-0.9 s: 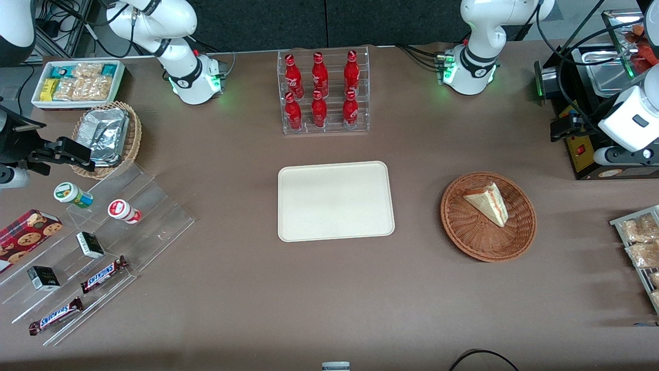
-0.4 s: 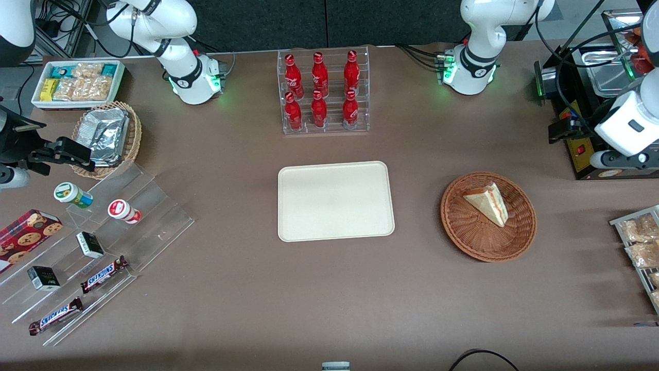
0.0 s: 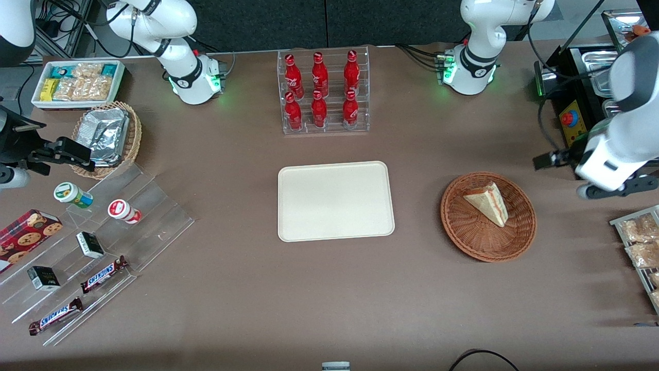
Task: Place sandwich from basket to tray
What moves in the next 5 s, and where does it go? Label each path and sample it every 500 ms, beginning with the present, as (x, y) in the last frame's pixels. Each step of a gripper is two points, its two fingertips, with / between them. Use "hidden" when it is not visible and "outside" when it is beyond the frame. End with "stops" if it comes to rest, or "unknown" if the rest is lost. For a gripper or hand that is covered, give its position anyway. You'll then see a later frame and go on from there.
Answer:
triangular sandwich: (488, 203) (488, 203) (488, 203) (488, 203) (488, 203) (486, 203) (441, 196) (396, 190) (351, 183) (338, 190) (334, 192)
gripper: (537, 166)/(575, 159) (509, 193)/(536, 176) (487, 195)/(509, 178) (482, 198)/(501, 181) (479, 202)/(496, 185) (484, 199)/(489, 193) (471, 172)/(475, 169) (402, 156)/(406, 154) (349, 163)/(353, 163) (335, 175)/(339, 174) (331, 177)/(335, 177)

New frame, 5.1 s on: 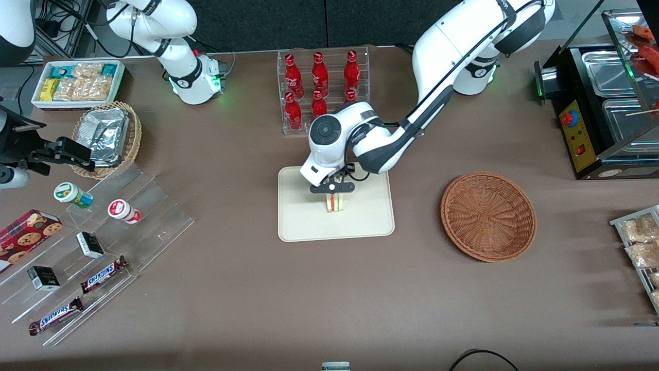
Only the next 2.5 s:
gripper: (331, 178)/(336, 178) (323, 183)/(342, 181) (348, 187)/(380, 176) (432, 171)/(470, 162) (490, 154)/(532, 149) (555, 126)/(600, 127)

